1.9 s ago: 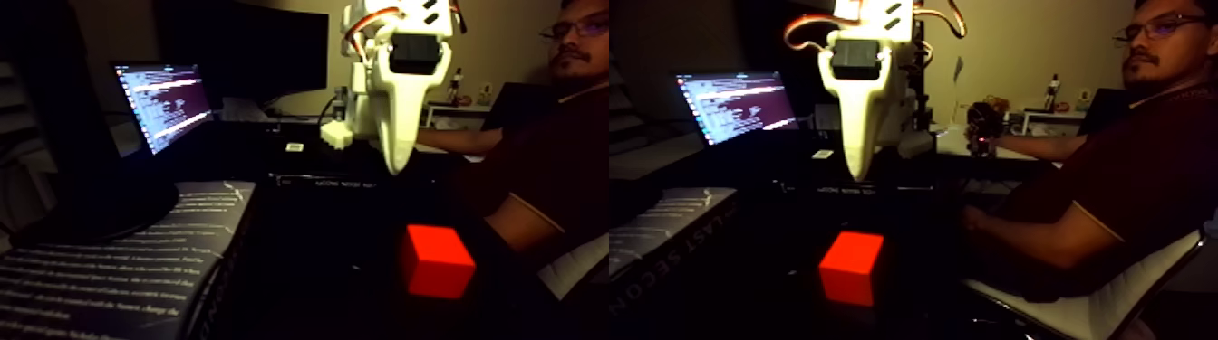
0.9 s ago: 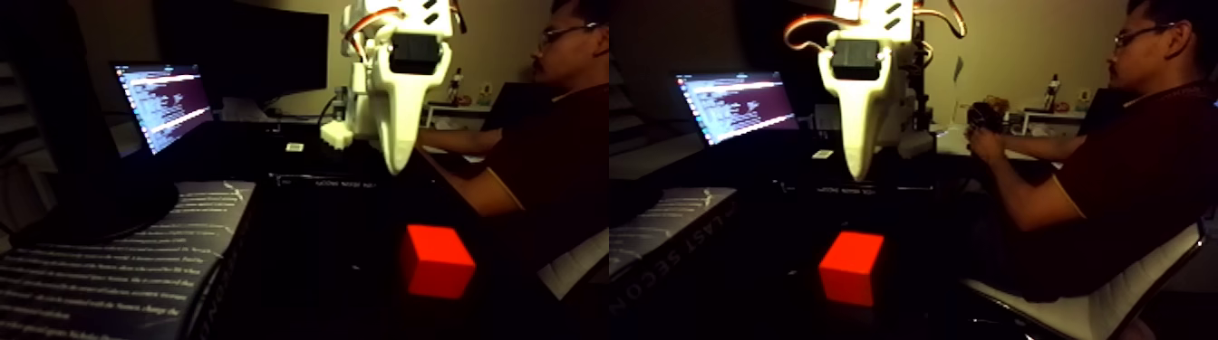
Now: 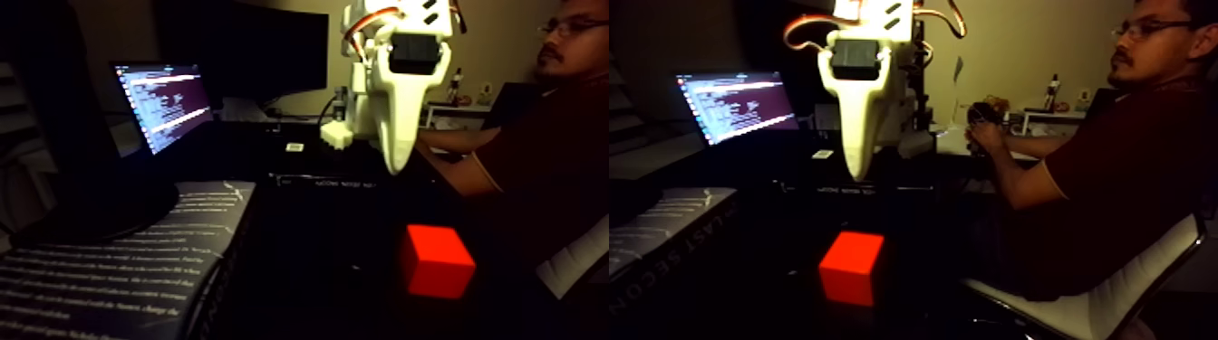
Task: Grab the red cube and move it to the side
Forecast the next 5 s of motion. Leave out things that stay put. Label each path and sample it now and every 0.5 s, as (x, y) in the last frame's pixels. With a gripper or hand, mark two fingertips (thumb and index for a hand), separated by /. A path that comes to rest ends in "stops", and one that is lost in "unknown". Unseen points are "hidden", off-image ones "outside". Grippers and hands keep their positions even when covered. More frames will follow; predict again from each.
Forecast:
white robot gripper: (396, 173)/(392, 165) (401, 153)/(395, 148) (409, 110)/(402, 112) (407, 123)/(400, 123) (409, 129)/(402, 127) (384, 175)/(373, 171) (365, 186)/(354, 178) (345, 197)/(335, 185) (368, 209)/(349, 193) (421, 223)/(386, 200) (473, 237)/(423, 207)
human hand on the left: (980, 125)/(969, 127) (984, 115)/(972, 117) (984, 103)/(972, 104) (984, 101)/(972, 103) (982, 101)/(971, 103) (982, 93)/(971, 97) stops
human hand on the right: (995, 131)/(986, 122) (995, 120)/(985, 109) (993, 104)/(982, 93) (993, 104)/(982, 93) (993, 104)/(982, 93) (993, 108)/(984, 101) (993, 110)/(984, 103) (993, 111)/(984, 105) (992, 114)/(982, 109) (990, 117)/(978, 113) (988, 121)/(975, 117)

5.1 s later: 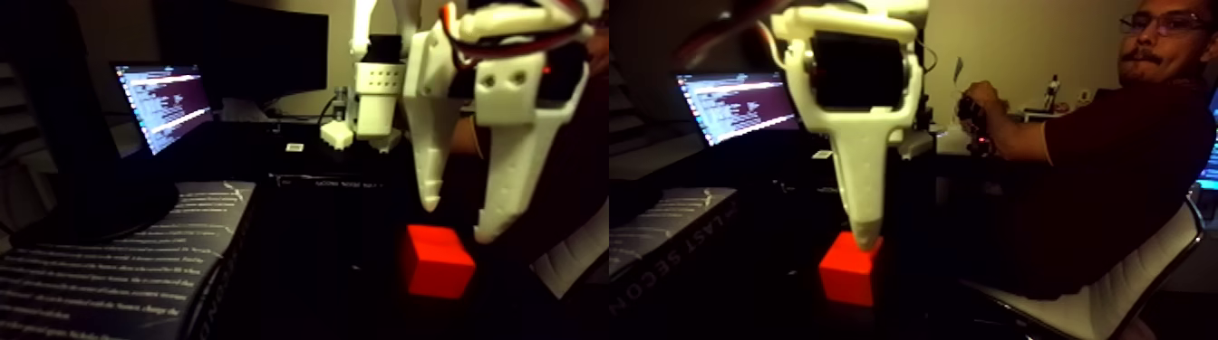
white robot gripper: (483, 239)/(430, 209) (503, 250)/(426, 202) (478, 244)/(421, 193) (477, 259)/(418, 194) (492, 283)/(415, 198) (488, 293)/(413, 201) (503, 299)/(418, 205) (518, 306)/(423, 210) (531, 312)/(428, 214) (492, 321)/(418, 219) (480, 331)/(415, 228)

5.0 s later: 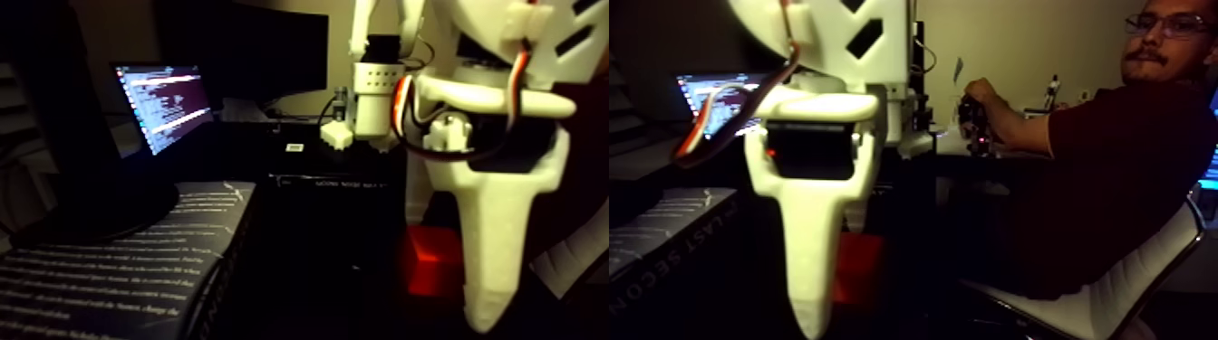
red cube: (438, 260) (438, 260) (438, 260) (437, 260) (436, 260) (431, 254) (433, 230) (452, 193) (444, 122) (367, 62) (265, 104)
white robot gripper: (480, 331)/(415, 228) (483, 332)/(417, 232) (487, 332)/(419, 234) (487, 334)/(421, 234) (477, 338)/(416, 235) (453, 309)/(415, 234) (448, 264)/(424, 217) (477, 226)/(442, 181) (478, 152)/(435, 116) (380, 88)/(363, 62) (260, 129)/(272, 102)
human hand on the right: (990, 127)/(976, 125) (990, 129)/(976, 127) (990, 129)/(976, 127) (990, 129)/(976, 127) (990, 129)/(976, 127) (990, 129)/(977, 127) (989, 126)/(978, 123) (988, 117)/(977, 114) (989, 104)/(977, 95) (992, 97)/(982, 87) (996, 106)/(986, 99)

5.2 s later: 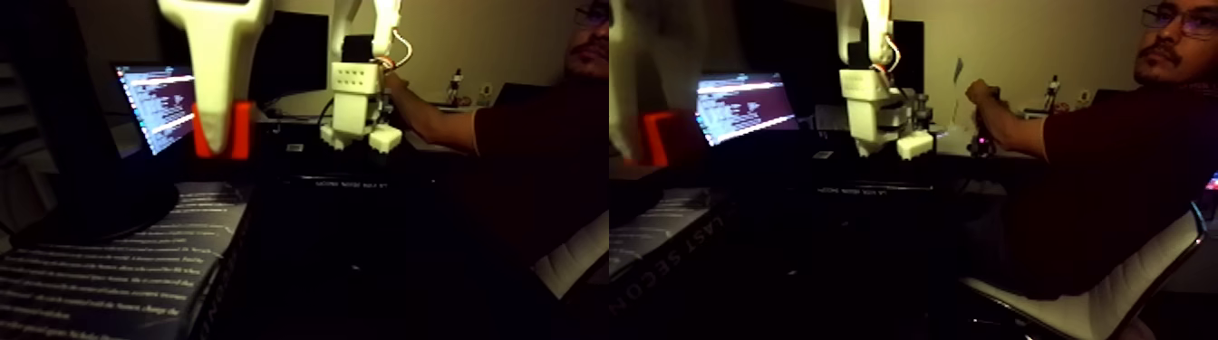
red cube: (225, 129) (220, 156) (216, 183) (213, 200) stops
white robot gripper: (215, 154)/(236, 125) (211, 184)/(232, 151) (208, 214)/(229, 176) (198, 234)/(222, 192) (179, 240)/(212, 192) (174, 238)/(209, 190) (190, 227)/(218, 185) (213, 203)/(233, 168) (255, 132)/(274, 112) (353, 73)/(352, 73) (434, 126)/(421, 127)

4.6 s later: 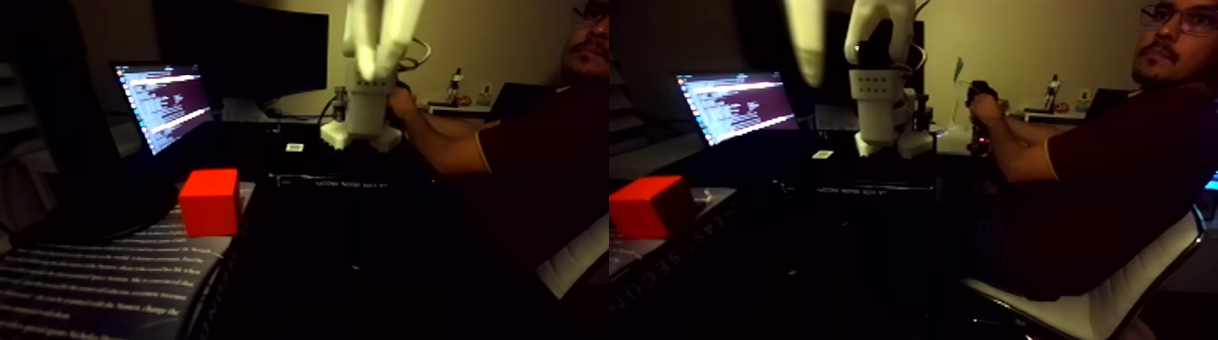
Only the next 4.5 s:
white robot gripper: (383, 76)/(369, 78) (447, 139)/(434, 139) (451, 163)/(438, 158) (438, 170)/(427, 164) (424, 175)/(416, 167) (413, 175)/(407, 167) (402, 175)/(396, 167) (381, 175)/(379, 167) stops
human hand on the left: (984, 99)/(972, 103) (988, 104)/(976, 108) (988, 116)/(976, 120) (987, 121)/(975, 123) (985, 124)/(974, 126) (984, 125)/(972, 127) (983, 126)/(971, 128) (980, 127)/(969, 129) (980, 127)/(969, 129) outside
human hand on the right: (993, 101)/(982, 89) (993, 118)/(980, 110) (995, 129)/(982, 122) (996, 132)/(983, 123) (997, 133)/(984, 123) (997, 133)/(984, 123) (997, 133)/(985, 123) (997, 133)/(986, 123) (997, 135)/(986, 125) (997, 142)/(984, 137)

